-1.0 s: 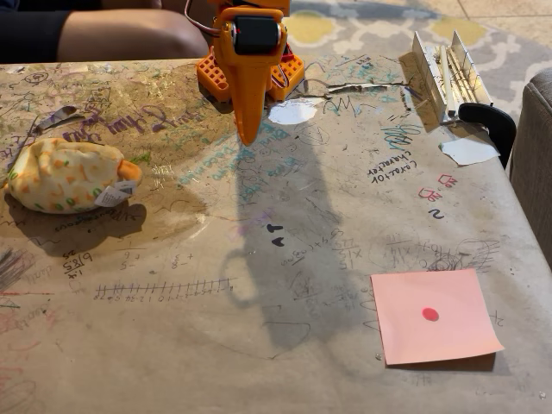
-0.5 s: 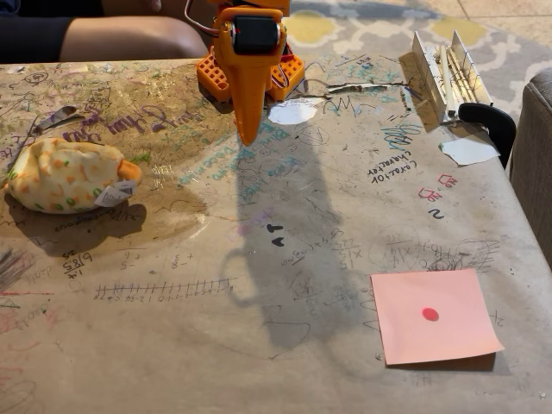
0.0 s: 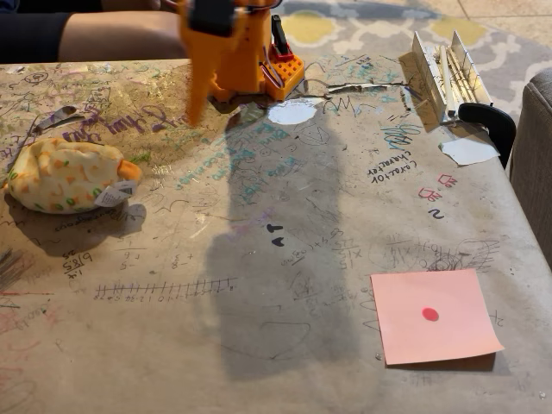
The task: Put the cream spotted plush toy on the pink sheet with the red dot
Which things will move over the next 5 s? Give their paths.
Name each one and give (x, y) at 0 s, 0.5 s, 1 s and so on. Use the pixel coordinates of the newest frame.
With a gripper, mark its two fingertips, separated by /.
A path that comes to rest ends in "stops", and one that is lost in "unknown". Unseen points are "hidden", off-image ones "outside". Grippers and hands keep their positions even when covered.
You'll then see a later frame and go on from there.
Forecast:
cream spotted plush toy: (71, 175) (71, 175) (71, 175) (71, 176) (88, 162) (117, 139) (171, 90) hidden hidden (443, 310) (443, 310)
orange robot gripper: (191, 128)/(197, 123) (131, 125)/(141, 127) (95, 150)/(120, 133) (74, 179)/(107, 143) (84, 175)/(115, 137) (111, 147)/(134, 117) (167, 101)/(180, 81) outside outside outside (287, 97)/(283, 98)

